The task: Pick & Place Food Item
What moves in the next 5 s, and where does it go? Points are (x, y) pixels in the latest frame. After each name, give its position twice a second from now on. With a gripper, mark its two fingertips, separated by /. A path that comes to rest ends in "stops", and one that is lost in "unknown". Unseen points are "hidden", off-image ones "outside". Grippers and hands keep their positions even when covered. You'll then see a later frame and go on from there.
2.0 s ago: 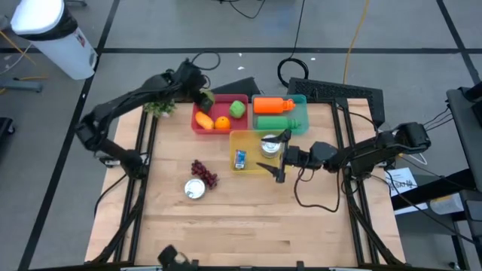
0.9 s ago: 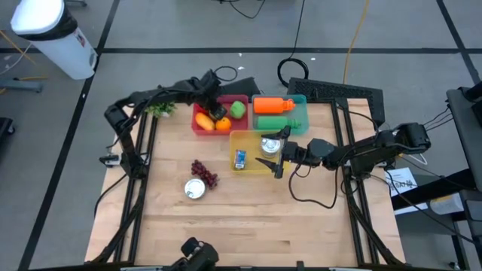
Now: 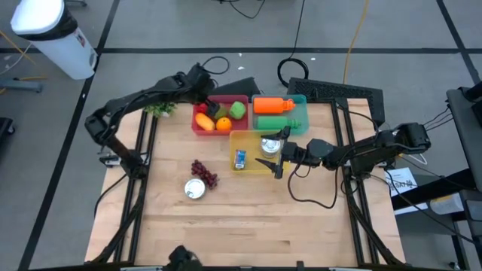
robot's left gripper: (207, 96)/(219, 107) (201, 125)/(209, 139) (192, 157)/(199, 173) (201, 161)/(206, 176) (200, 162)/(204, 177) (204, 160)/(208, 174) (205, 151)/(212, 158) (211, 152)/(216, 157) (214, 151)/(214, 152) (225, 127)/(226, 128) (238, 112)/(239, 113)

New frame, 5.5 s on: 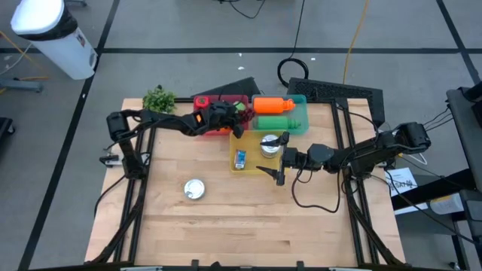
bunch of red grapes: (242, 115) (240, 117) (235, 121) stops
short silver can: (195, 189) (195, 189) (195, 189) (195, 189) (195, 189) (195, 189) (197, 190) (201, 192) (205, 193) (209, 195) (213, 197)
robot's left gripper: (243, 116)/(244, 117) (238, 117)/(239, 118) (234, 120)/(236, 121) (233, 121)/(235, 123) (232, 117)/(240, 123) (221, 132)/(228, 140) (194, 169)/(200, 181) (178, 179)/(183, 192) (174, 171)/(181, 182) (210, 175)/(214, 186) (204, 191)/(204, 197)
robot's right gripper: (256, 166)/(259, 144) (256, 166)/(259, 144) (256, 166)/(259, 144) (256, 166)/(259, 144) (256, 166)/(259, 144) (256, 166)/(259, 145) (256, 166)/(259, 145) (257, 177)/(257, 155) stops

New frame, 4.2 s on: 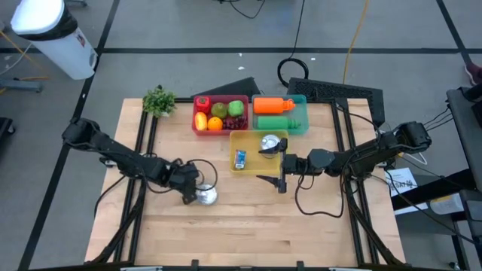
short silver can: (206, 194) (211, 196) (214, 196) (215, 197) (215, 197) (218, 197) (222, 196) (223, 196) stops
robot's left gripper: (191, 177)/(196, 188) (211, 183)/(212, 196) (198, 193)/(198, 193) (205, 197)/(205, 197) (204, 200)/(204, 200) (205, 198)/(205, 198) (208, 198)/(208, 198) (209, 197)/(209, 197) (209, 197)/(209, 197) stops
robot's right gripper: (256, 175)/(258, 152) (256, 175)/(258, 153) (252, 191)/(251, 167) (230, 206)/(228, 184) (228, 210)/(225, 189) (228, 210)/(225, 189) (235, 211)/(231, 191) (234, 209)/(227, 193) (235, 201)/(229, 186) stops

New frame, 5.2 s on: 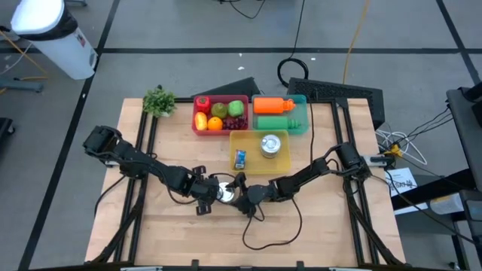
short silver can: (224, 193) (225, 192) (228, 192) (230, 192) (227, 194) (225, 198) (233, 191) (246, 176) (258, 160) stops
robot's left gripper: (211, 192)/(211, 192) (217, 193)/(217, 193) (216, 192)/(216, 193) (213, 192)/(213, 192) (212, 191)/(212, 191) (213, 190)/(213, 190) (216, 180)/(216, 181) (223, 176)/(223, 177) (223, 163)/(224, 164) stops
robot's right gripper: (235, 200)/(229, 185) (234, 200)/(229, 185) (234, 201)/(229, 185) (236, 199)/(231, 184) (236, 195)/(231, 181) (233, 198)/(230, 193) (237, 193)/(235, 187) (257, 170)/(258, 164) (265, 160)/(265, 154) (263, 162)/(262, 157) (260, 163)/(258, 154)

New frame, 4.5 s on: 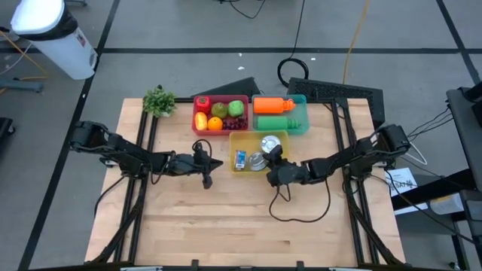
robot's left gripper: (223, 162)/(223, 163) (223, 163)/(223, 164) (223, 163)/(223, 164) (206, 163)/(206, 164) (180, 147)/(180, 149) (184, 151)/(184, 152) (188, 154)/(188, 155) stops
robot's right gripper: (263, 162)/(262, 157) (260, 163)/(258, 154) (255, 165)/(258, 153) (275, 163)/(279, 150) (307, 161)/(309, 147) (310, 164)/(310, 151) (310, 171)/(309, 157) (307, 177)/(305, 164) stops

